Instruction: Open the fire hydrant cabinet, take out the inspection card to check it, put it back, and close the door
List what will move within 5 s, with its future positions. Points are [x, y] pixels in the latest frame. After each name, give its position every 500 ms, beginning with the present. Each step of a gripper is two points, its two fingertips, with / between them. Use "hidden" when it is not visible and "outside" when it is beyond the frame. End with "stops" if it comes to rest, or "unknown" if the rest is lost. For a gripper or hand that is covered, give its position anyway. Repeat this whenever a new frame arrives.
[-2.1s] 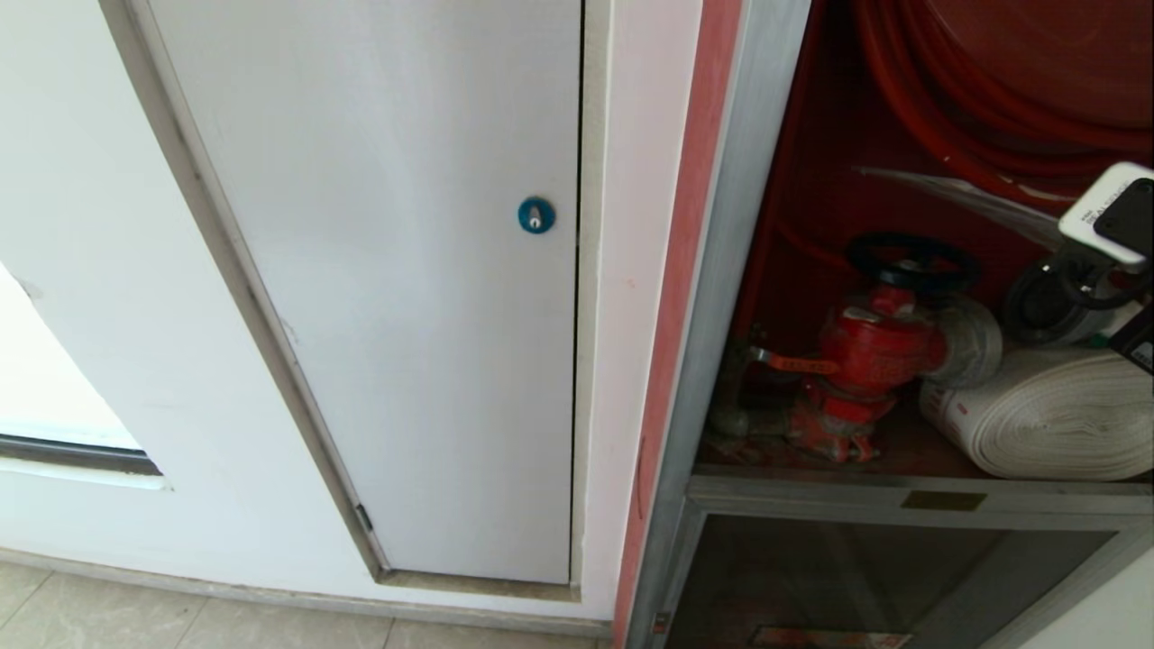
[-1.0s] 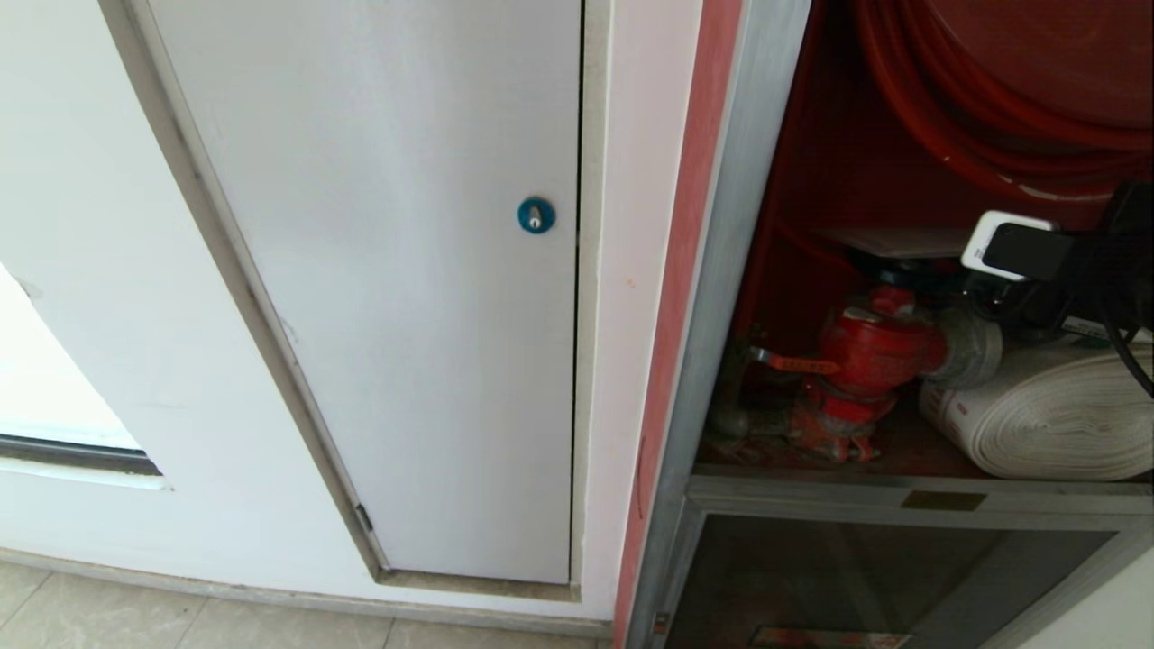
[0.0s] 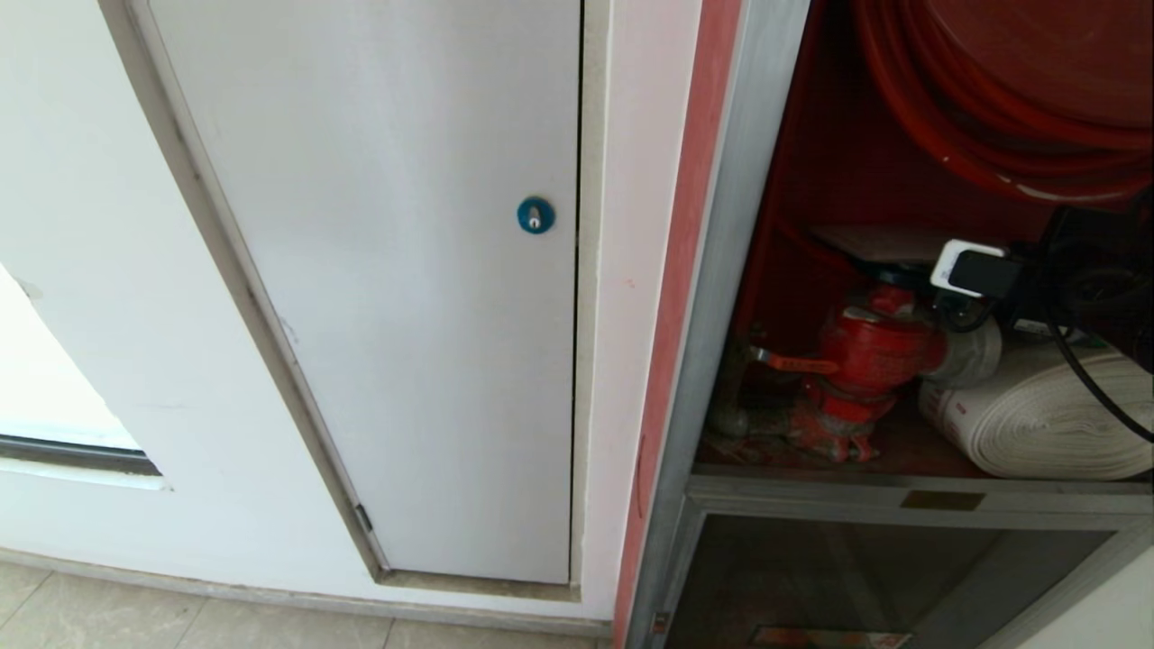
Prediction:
white inspection card: [912, 249] [917, 222] [912, 233] [917, 239] [920, 247] [923, 255] stops
right gripper: [972, 258]/[972, 267] [975, 238]/[975, 247] [972, 247]/[972, 256] [985, 244]/[985, 256] [1001, 231]/[987, 273] [1017, 217]/[988, 291] [1035, 205]/[992, 307] [1063, 200]/[1020, 314] [1087, 197]/[1044, 319] outside outside

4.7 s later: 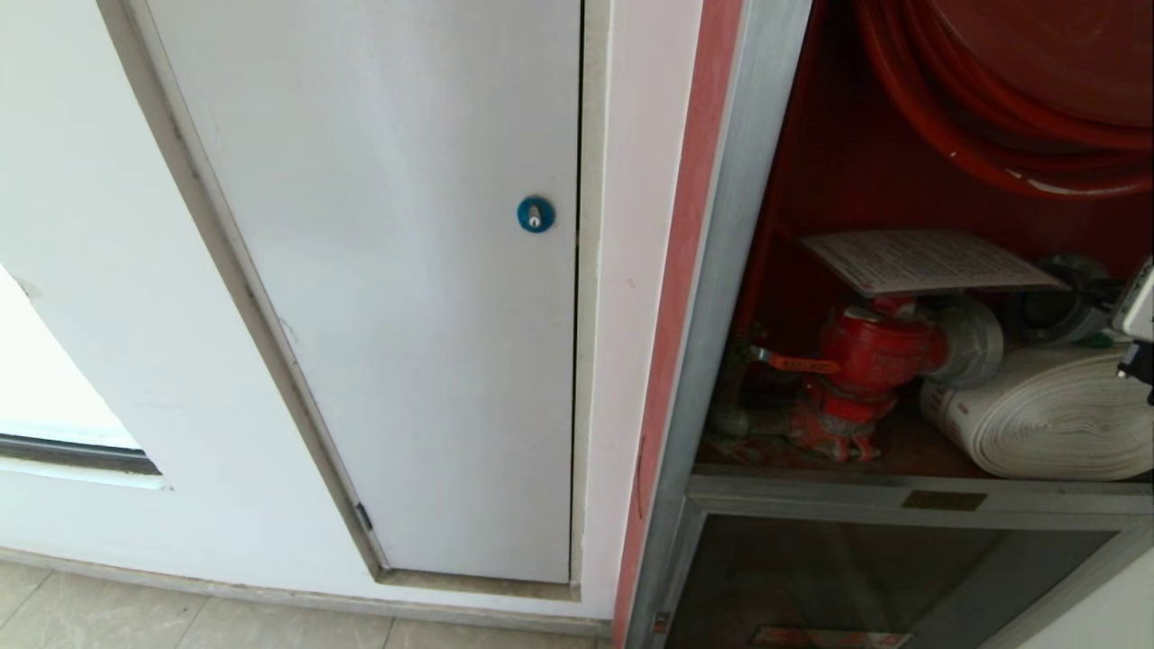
right gripper: outside [1104, 252]/[1091, 326] [1029, 240]/[1015, 317] [971, 236]/[962, 301] [942, 237]/[937, 296] [957, 246]/[952, 296] [984, 253]/[982, 292] [1012, 257]/[1013, 284] [1039, 261]/[1045, 277] outside outside

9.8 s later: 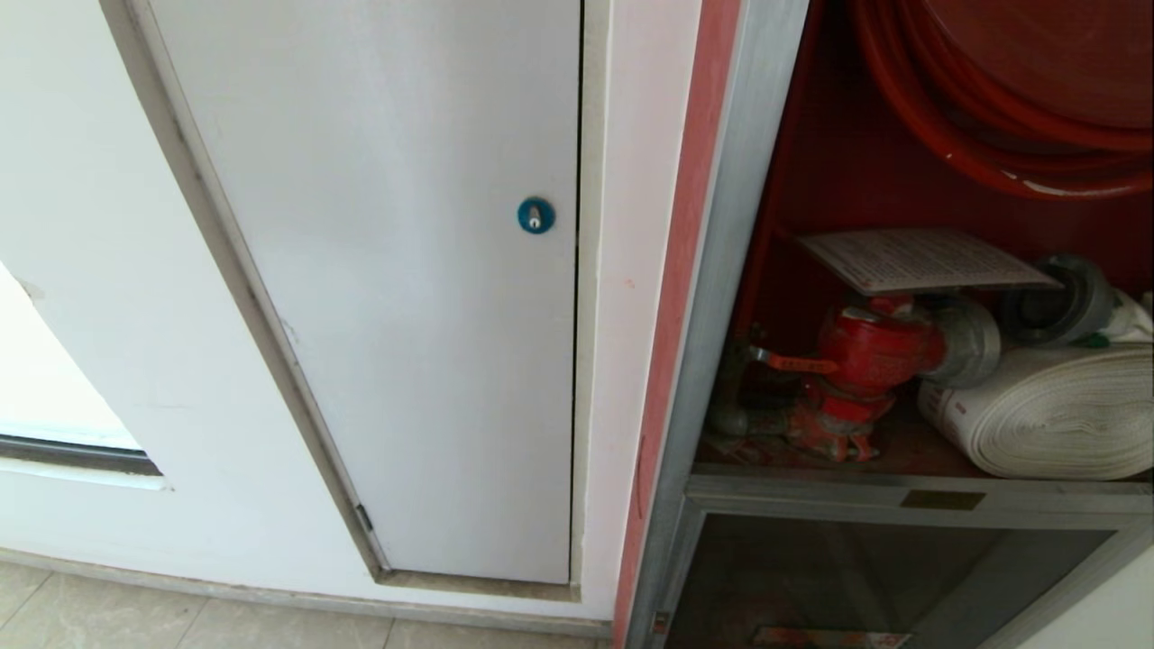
white inspection card: [925, 261] [925, 261] [925, 261] [918, 254] [865, 220] [826, 197] [802, 184] [787, 174] stops
metal-framed glass cabinet door: hidden hidden hidden hidden [1133, 427] [1115, 377] [1103, 341] [1095, 317] stops

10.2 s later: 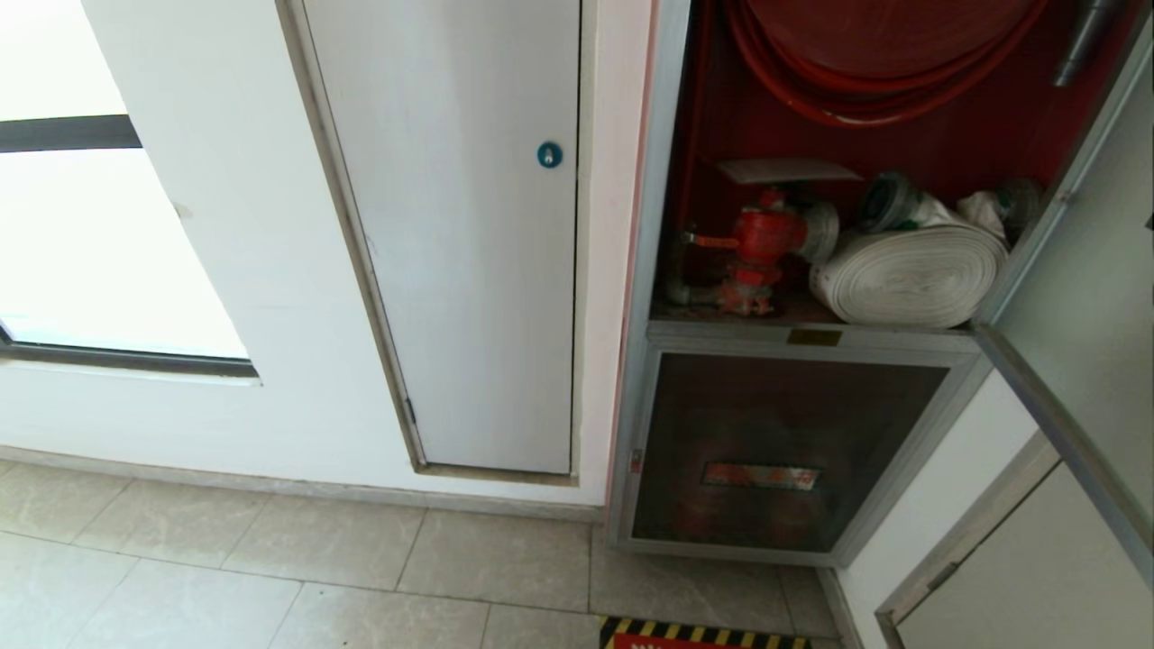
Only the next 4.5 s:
metal-framed glass cabinet door: [1096, 315] [1096, 328] [1095, 341] [1092, 344] [1089, 345] [1080, 343] [1069, 332] [1055, 312] [1035, 285] [1006, 254]
right gripper: outside outside [1128, 215]/[1126, 224] [1121, 213]/[1119, 222] [1115, 212]/[1112, 221] [1107, 211]/[1104, 220] [1098, 210]/[1094, 219] [1086, 207]/[1083, 217] [1091, 192]/[1086, 202] [1058, 172]/[1052, 183]

